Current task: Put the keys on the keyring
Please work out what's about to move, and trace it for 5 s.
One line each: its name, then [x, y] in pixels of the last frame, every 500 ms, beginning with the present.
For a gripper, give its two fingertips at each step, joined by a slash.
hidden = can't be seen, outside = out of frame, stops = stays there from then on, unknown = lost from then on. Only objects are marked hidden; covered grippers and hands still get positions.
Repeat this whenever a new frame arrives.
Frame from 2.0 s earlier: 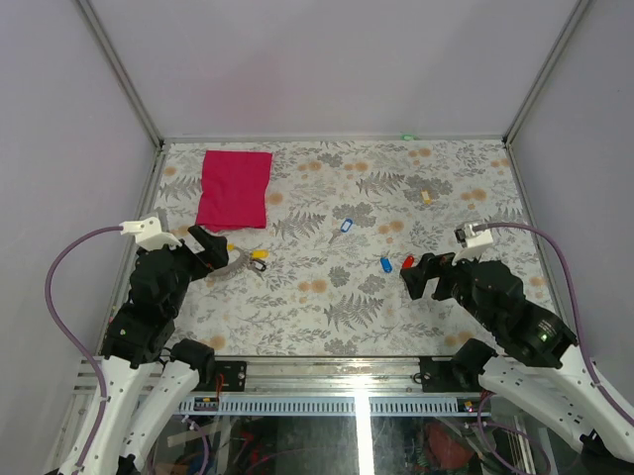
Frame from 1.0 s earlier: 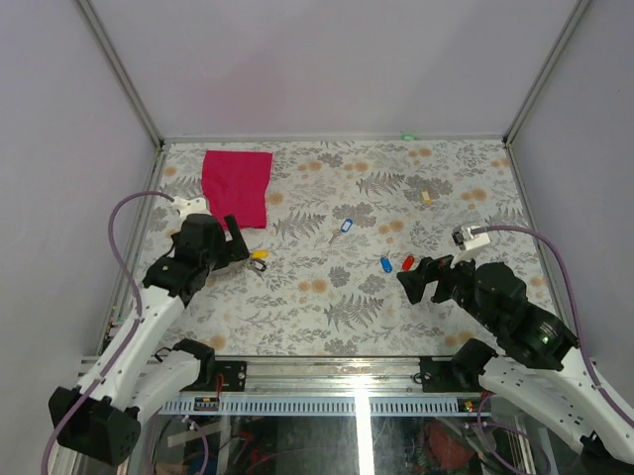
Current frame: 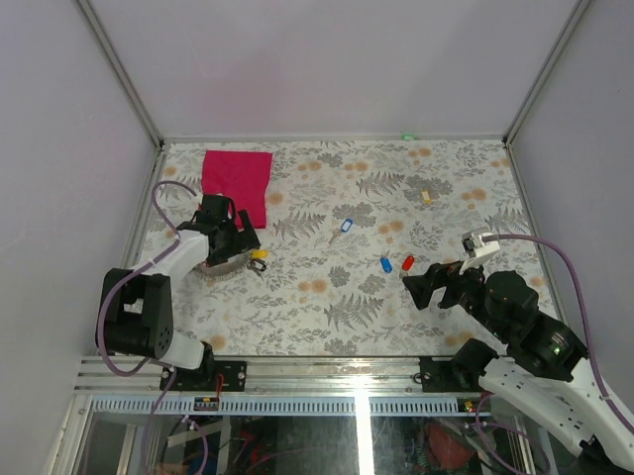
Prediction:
large keyring with tagged keys: [229, 260] [226, 260] [239, 265] [263, 276] [290, 289] [312, 300] stops
robot's left gripper: [227, 258]/[256, 244] [236, 258]/[263, 244] [250, 261]/[278, 248] [276, 282]/[305, 272] [311, 301]/[342, 298] [327, 291]/[360, 292] [297, 287]/[331, 286] [284, 292]/[313, 289] [279, 292]/[299, 289] [275, 294]/[291, 291] [274, 298]/[292, 294]
robot's right gripper: [405, 278]/[436, 267] [405, 278]/[436, 267] [405, 278]/[436, 267] [405, 278]/[436, 267] [404, 278]/[435, 268] [404, 278]/[435, 268] [393, 282]/[419, 275] [365, 299]/[381, 293] stops

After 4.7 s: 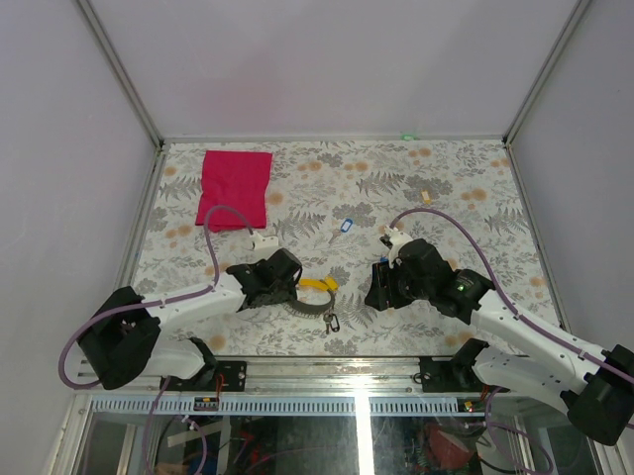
robot's left gripper: [274, 295]/[291, 292] [273, 300]/[291, 296] [273, 299]/[285, 296] [263, 298]/[274, 293] [266, 300]/[278, 292] [267, 301]/[277, 292] [264, 297]/[274, 287] [266, 297]/[274, 288] [268, 293]/[272, 289] [268, 291]/[268, 291] [262, 290]/[267, 286]

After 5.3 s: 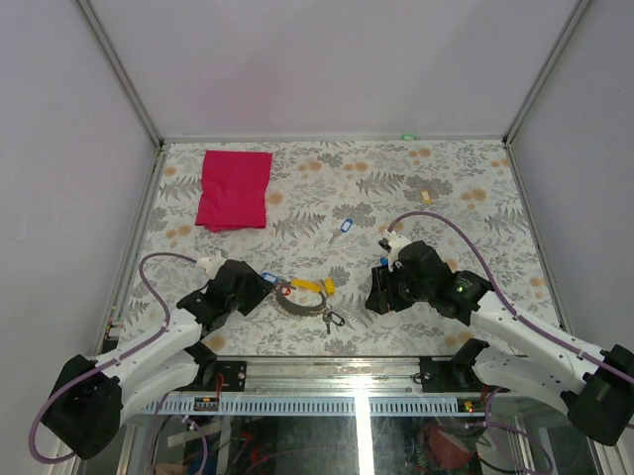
large keyring with tagged keys: [303, 298] [303, 298] [302, 298] [302, 295] [317, 294] [343, 307] [326, 294] [307, 301] [287, 309] [309, 304] [320, 305]
robot's left gripper: [262, 297]/[273, 285] [271, 297]/[278, 288] [273, 295]/[275, 292] [271, 284]/[271, 283] [300, 267]/[301, 267] [346, 278]/[347, 279] [321, 254]/[322, 255] [308, 260]/[309, 261] [316, 260]/[317, 261] [326, 266]/[326, 267] [333, 292]/[332, 294]
robot's right gripper: [367, 305]/[381, 300] [367, 305]/[381, 300] [367, 305]/[381, 300] [367, 305]/[382, 300] [372, 301]/[387, 295] [392, 285]/[408, 276] [393, 283]/[407, 273] [393, 284]/[406, 275] [384, 289]/[396, 278] [370, 298]/[382, 278] [372, 300]/[380, 274]

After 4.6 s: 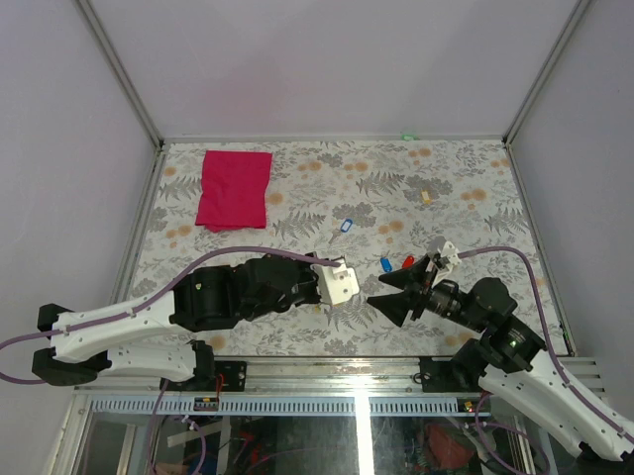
large keyring with tagged keys: [313, 303] [322, 305] [330, 308] [336, 310] [337, 311] [338, 311] [338, 311] [342, 315] [347, 320] stops
robot's left gripper: [331, 268]/[331, 269] [332, 295]/[332, 297] [339, 307]/[338, 308] [341, 309]/[341, 311] [343, 311]/[342, 312] [342, 310]/[342, 312] [342, 308]/[341, 310] [347, 304]/[347, 305] [350, 301]/[350, 303] stops
robot's right gripper: [368, 298]/[379, 278] [372, 300]/[379, 277] [364, 299]/[365, 290] [357, 323]/[353, 301] [351, 330]/[344, 309] [347, 326]/[345, 321] [356, 329]/[353, 312] [366, 309]/[366, 291] [358, 301]/[358, 289] [354, 301]/[354, 293] [352, 303]/[352, 297]

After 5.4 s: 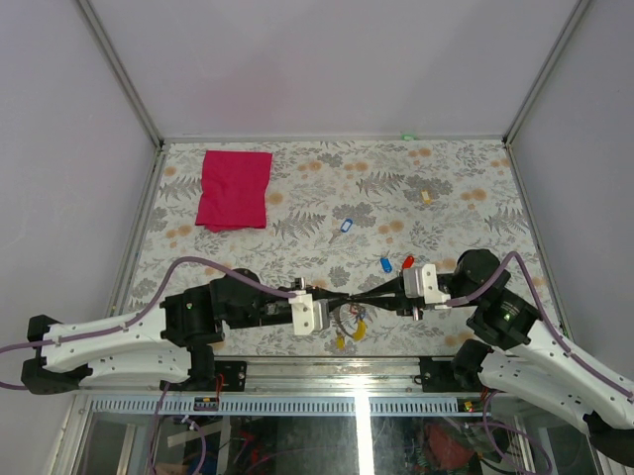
large keyring with tagged keys: [349, 322] [349, 311] [354, 308] [358, 300] [360, 302] [360, 305] [359, 306] [358, 306] [356, 311] [357, 319] [357, 324]
robot's left gripper: [351, 300]/[351, 302] [340, 291]/[341, 302] [341, 293]/[343, 306] [342, 283]/[347, 297] [357, 298]/[358, 305] [357, 298]/[358, 305] [354, 294]/[356, 302] [354, 294]/[356, 302] [349, 292]/[351, 299] [350, 302]/[352, 313] [352, 306]/[353, 317]
robot's right gripper: [350, 298]/[350, 298] [354, 299]/[354, 299] [362, 289]/[362, 289] [363, 283]/[363, 283] [364, 286]/[364, 286] [363, 290]/[363, 290] [364, 292]/[364, 292] [362, 294]/[362, 294] [362, 297]/[362, 297] [363, 304]/[363, 304] [362, 309]/[362, 309]

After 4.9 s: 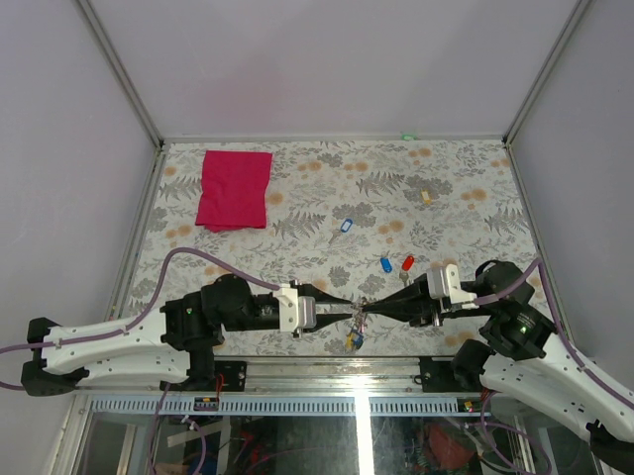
robot's left gripper: [353, 306]/[354, 317] [352, 307]/[352, 320] [354, 312]/[354, 319] [354, 313]/[354, 315] [353, 308]/[353, 310] [353, 304]/[353, 305] stops

